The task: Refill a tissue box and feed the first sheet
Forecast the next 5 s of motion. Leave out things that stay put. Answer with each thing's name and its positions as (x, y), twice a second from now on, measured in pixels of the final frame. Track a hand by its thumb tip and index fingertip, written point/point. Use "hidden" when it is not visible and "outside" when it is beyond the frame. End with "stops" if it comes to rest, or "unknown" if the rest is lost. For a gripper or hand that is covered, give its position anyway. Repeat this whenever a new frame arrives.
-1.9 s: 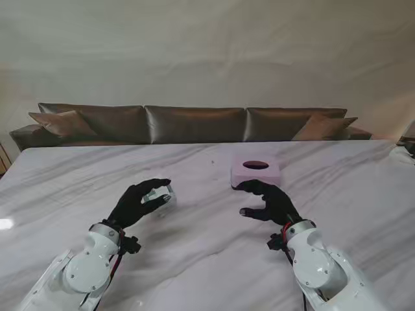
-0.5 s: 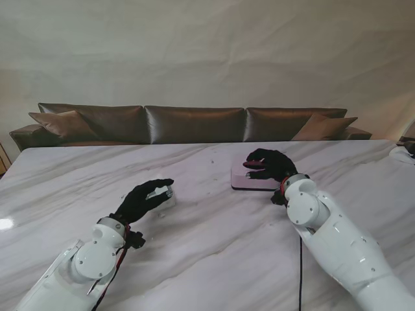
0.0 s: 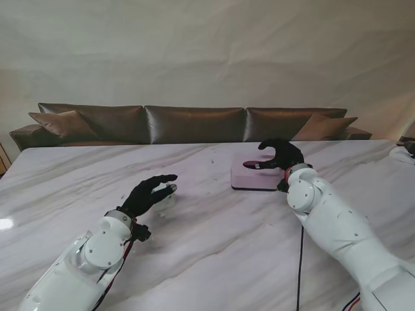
pink tissue box cover: (255, 172) (255, 172) (250, 174) (243, 177) (233, 181) (224, 184) (213, 189) (202, 193) (196, 196) stops
black tissue box base: (255, 181) (255, 181) (250, 184) (243, 187) (233, 190) (224, 194) (213, 198) (202, 203) (196, 205) stops
left robot hand: (176, 187)/(177, 177) (175, 189)/(176, 181) (175, 189)/(175, 181) (173, 189)/(174, 182) (171, 191)/(171, 184) (169, 192)/(169, 186) (167, 193)/(168, 187) (166, 194)/(167, 188) (164, 193)/(165, 188) (162, 193)/(163, 188) (154, 196)/(157, 189)
right robot hand: (255, 167)/(259, 148) (259, 167)/(263, 148) (254, 171)/(256, 154) (248, 174)/(248, 156) (240, 176)/(240, 158) (233, 178)/(232, 159) (224, 183)/(220, 163) (214, 188)/(209, 167) (205, 187)/(201, 164) (200, 186)/(197, 163) (190, 197)/(192, 178)

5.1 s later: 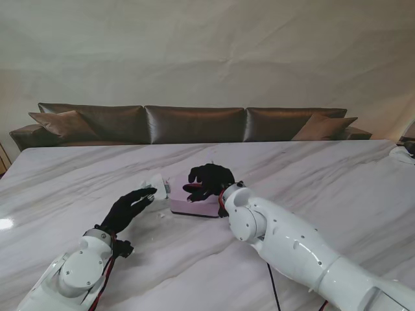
pink tissue box cover: (196, 196) (196, 195) (207, 198) (210, 203) (213, 195) (212, 188) (213, 184) (220, 194) (222, 204) (221, 214) (216, 215)
black tissue box base: (196, 205) (196, 205) (206, 208) (209, 212) (213, 206) (206, 198) (203, 193) (207, 197) (209, 205) (206, 213) (201, 212)
left robot hand: (153, 197)/(156, 190) (155, 198)/(159, 190) (156, 198)/(159, 190) (154, 200)/(157, 192) (152, 200)/(155, 192) (167, 195)/(166, 180) (184, 191)/(180, 170) (198, 198)/(192, 173) (208, 211)/(201, 186) (211, 220)/(204, 189) (206, 218)/(200, 195)
right robot hand: (188, 200)/(191, 181) (191, 205)/(193, 186) (200, 213)/(198, 190) (206, 219)/(200, 194) (213, 215)/(204, 190) (212, 204)/(210, 176) (212, 198)/(219, 168) (216, 209)/(228, 180) (215, 218)/(231, 192) (212, 230)/(231, 205) (206, 233)/(226, 208)

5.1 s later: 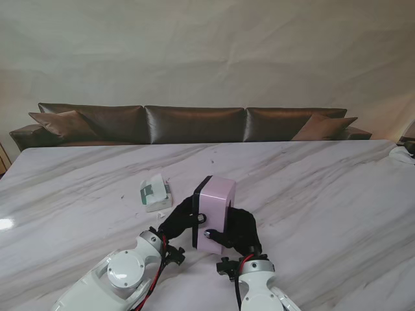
pink tissue box cover: (215, 214) (215, 215) (214, 215) (213, 214) (212, 212) (210, 211) (211, 211) (221, 209) (238, 211) (254, 212) (257, 213)
black tissue box base: (200, 212) (202, 211) (200, 211) (197, 211) (197, 212) (195, 211) (194, 211) (196, 215) (197, 222) (198, 229) (202, 240)
left robot hand: (205, 218)/(200, 196) (209, 221)/(204, 190) (209, 225)/(203, 189) (208, 225)/(200, 189) (210, 224)/(198, 190) (210, 221)/(196, 190) (210, 222)/(195, 190) (211, 228)/(196, 195) (211, 239)/(204, 203) (211, 250)/(211, 211) (215, 262)/(216, 223)
right robot hand: (205, 233)/(225, 209) (202, 235)/(226, 212) (199, 233)/(225, 212) (196, 232)/(222, 210) (195, 232)/(220, 207) (193, 231)/(218, 205) (193, 232)/(220, 204) (199, 234)/(231, 206) (214, 230)/(248, 207) (230, 227)/(264, 208) (232, 227)/(266, 209)

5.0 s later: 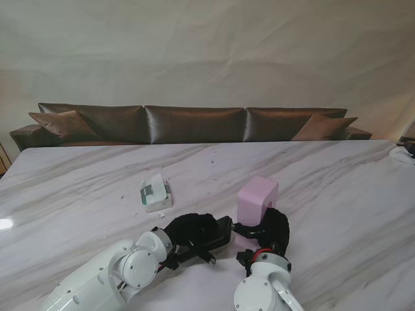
pink tissue box cover: (257, 213) (261, 213) (267, 211) (268, 211) (268, 211) (265, 211) (253, 208) (240, 205) (238, 204) (235, 204) (230, 200)
black tissue box base: (202, 240) (206, 244) (207, 248) (208, 248) (210, 252) (211, 262) stops
left robot hand: (215, 262)/(216, 223) (217, 268)/(220, 225) (214, 274)/(220, 229) (213, 275)/(221, 230) (215, 275)/(223, 232) (215, 271)/(225, 229) (215, 257)/(225, 216) (215, 243)/(224, 203) (217, 239)/(220, 203) (221, 238)/(214, 208) (220, 232)/(211, 204)
right robot hand: (232, 227)/(266, 209) (236, 227)/(270, 211) (242, 225)/(277, 208) (243, 225)/(278, 208) (242, 225)/(277, 209) (240, 224)/(275, 209) (229, 217)/(265, 207) (218, 210)/(255, 205) (214, 207)/(252, 205) (212, 207)/(248, 205) (217, 207)/(243, 204)

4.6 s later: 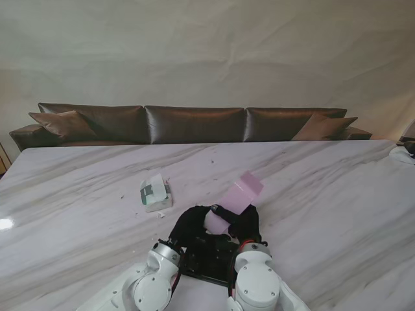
pink tissue box cover: (234, 203) (229, 199) (224, 194) (222, 195) (221, 200) (220, 201) (221, 202) (222, 207) (222, 214) stops
left robot hand: (222, 238)/(213, 209) (219, 230)/(210, 202) (217, 223)/(207, 195) (213, 220)/(207, 193) (209, 220)/(209, 194) (207, 221)/(209, 194) (206, 221)/(209, 195) (209, 223)/(211, 198) (211, 222)/(213, 198) (202, 211)/(200, 185) (185, 203)/(179, 175)
right robot hand: (212, 207)/(248, 205) (219, 207)/(241, 204) (226, 207)/(234, 203) (234, 209)/(237, 204) (242, 213)/(247, 207) (244, 212)/(249, 207) (244, 211)/(249, 206) (246, 211)/(250, 207) (247, 213)/(251, 208) (245, 213)/(249, 209) (241, 214)/(246, 210)

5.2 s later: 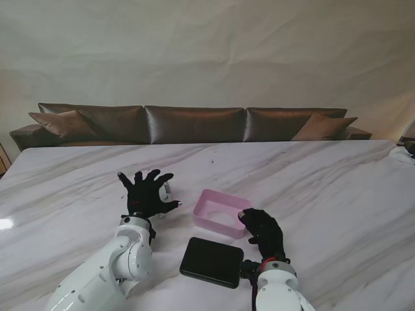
white and green tissue pack: (156, 194) (157, 194) (159, 195) (164, 196) (167, 197) (163, 189) (171, 183) (198, 185) (217, 197) (218, 201) (220, 201)
left robot hand: (181, 203)/(173, 176) (183, 208)/(175, 181) (182, 213)/(178, 186) (176, 213)/(181, 190) (172, 211)/(180, 196) (168, 203)/(175, 189) (174, 195)/(181, 181) (197, 194)/(201, 179) (215, 205)/(220, 187) (216, 208)/(220, 191) (218, 205)/(223, 188)
right robot hand: (239, 214)/(244, 211) (240, 214)/(245, 210) (241, 214)/(246, 210) (240, 214)/(245, 211) (241, 215)/(246, 212) (239, 213)/(244, 209) (233, 213)/(241, 200) (241, 218)/(244, 188) (237, 207)/(239, 180) (230, 208)/(236, 186) (227, 207)/(236, 187)

